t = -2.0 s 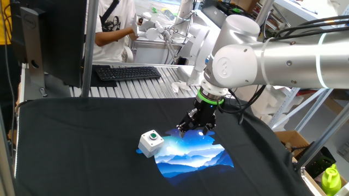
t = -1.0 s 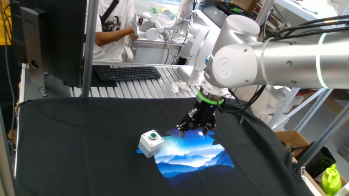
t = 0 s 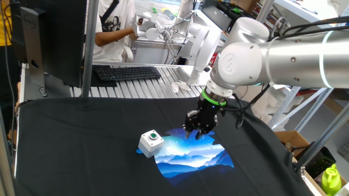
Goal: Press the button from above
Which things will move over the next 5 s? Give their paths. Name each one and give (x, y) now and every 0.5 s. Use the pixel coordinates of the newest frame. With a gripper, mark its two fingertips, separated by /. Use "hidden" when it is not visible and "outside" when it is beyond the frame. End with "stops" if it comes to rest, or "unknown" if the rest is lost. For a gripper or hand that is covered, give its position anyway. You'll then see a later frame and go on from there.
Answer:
gripper: (185, 137)/(196, 139) (190, 138)/(191, 138) (190, 138)/(190, 138) (189, 137)/(189, 137) (189, 136)/(189, 136) (187, 136)/(187, 136) (186, 135)/(186, 135) (185, 134)/(185, 134) (184, 134)/(184, 134) (182, 133)/(182, 133) (179, 132)/(179, 132)

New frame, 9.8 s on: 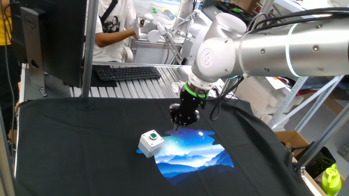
gripper: (174, 130)/(174, 130) (174, 130)/(174, 130) (172, 129)/(172, 129) (168, 127)/(168, 127) (165, 128)/(165, 128) (162, 129)/(162, 129) (159, 129)/(159, 129) (157, 130)/(157, 130) (155, 132)/(155, 132) stops

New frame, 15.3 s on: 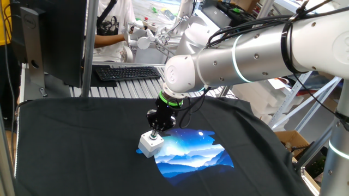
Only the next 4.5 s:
gripper: (153, 135)/(153, 135) (153, 135)/(153, 135) (153, 136)/(153, 136) (153, 136)/(153, 136) (153, 135)/(153, 135) (154, 133)/(154, 133) (155, 131)/(155, 131) (156, 129)/(156, 129) (157, 128)/(157, 128) (159, 127)/(159, 127)

